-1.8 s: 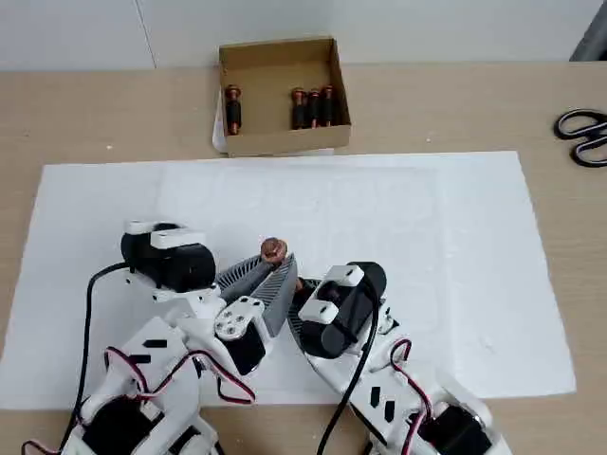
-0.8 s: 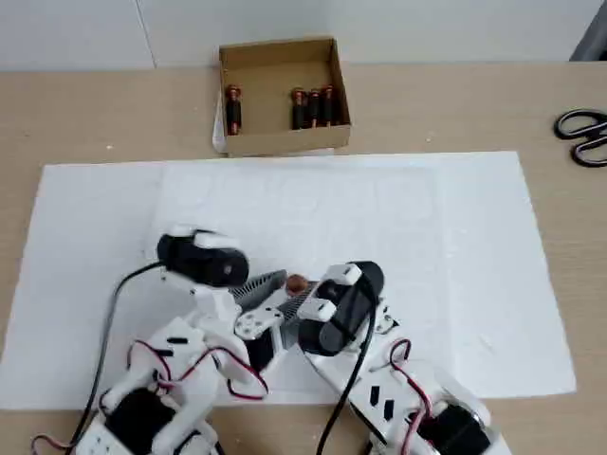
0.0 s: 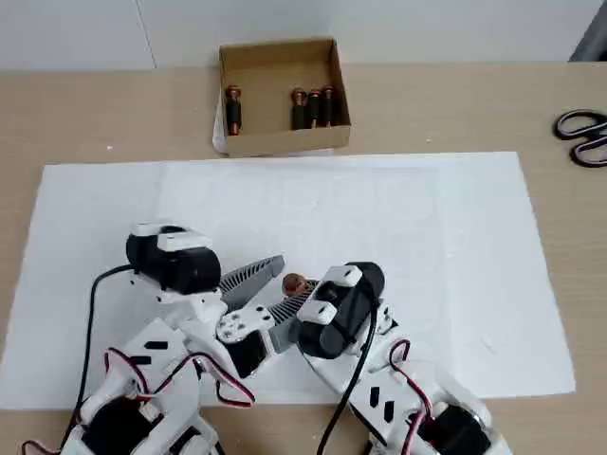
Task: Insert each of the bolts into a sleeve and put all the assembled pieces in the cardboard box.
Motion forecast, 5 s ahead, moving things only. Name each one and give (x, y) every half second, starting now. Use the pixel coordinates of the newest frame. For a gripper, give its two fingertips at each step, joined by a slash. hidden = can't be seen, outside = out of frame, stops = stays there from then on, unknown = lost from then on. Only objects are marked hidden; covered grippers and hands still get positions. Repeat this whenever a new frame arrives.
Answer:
copper bolt: (299, 292) (307, 286) (321, 247) (343, 186) (341, 113) (328, 72) (293, 99) (275, 104) (262, 107) (256, 108) (251, 108)
black sleeve: hidden (311, 290) (322, 253) (344, 191) (342, 118) (328, 77) (293, 102) (275, 109) (262, 113) (256, 113) (251, 114)
left gripper: (283, 258)/(322, 283) (251, 232)/(305, 244) (224, 172)/(283, 166) (223, 130)/(275, 125) (211, 123)/(256, 121) (211, 116)/(247, 116) (212, 113)/(247, 114) (217, 113)/(250, 114) (216, 104)/(247, 104) (207, 81)/(232, 80) (198, 58)/(218, 55)
right gripper: (290, 295)/(308, 282) (297, 290)/(317, 278) (312, 255)/(332, 245) (334, 193)/(355, 188) (332, 124)/(353, 120) (318, 85)/(339, 82) (285, 105)/(304, 100) (283, 106)/(309, 98) (295, 101)/(324, 93) (328, 87)/(355, 81) (361, 74)/(386, 69)

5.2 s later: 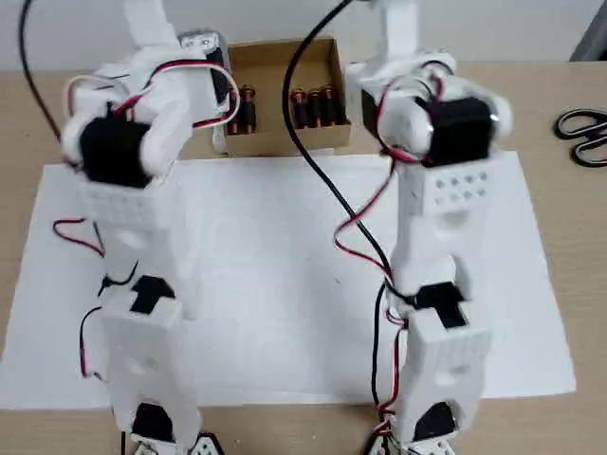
left gripper: (194, 49)/(212, 45) (161, 99)/(176, 96) (128, 148)/(140, 147) (95, 197)/(104, 198) (116, 237)/(124, 238) (133, 246)/(142, 246) (148, 243)/(157, 243) (154, 247)/(164, 247) stops
right gripper: (375, 68)/(398, 64) (398, 138)/(417, 136) (421, 209)/(436, 207) (444, 279)/(455, 278) (427, 295)/(437, 293) (424, 283)/(434, 282) (415, 261)/(426, 259) (410, 266)/(420, 264) stops

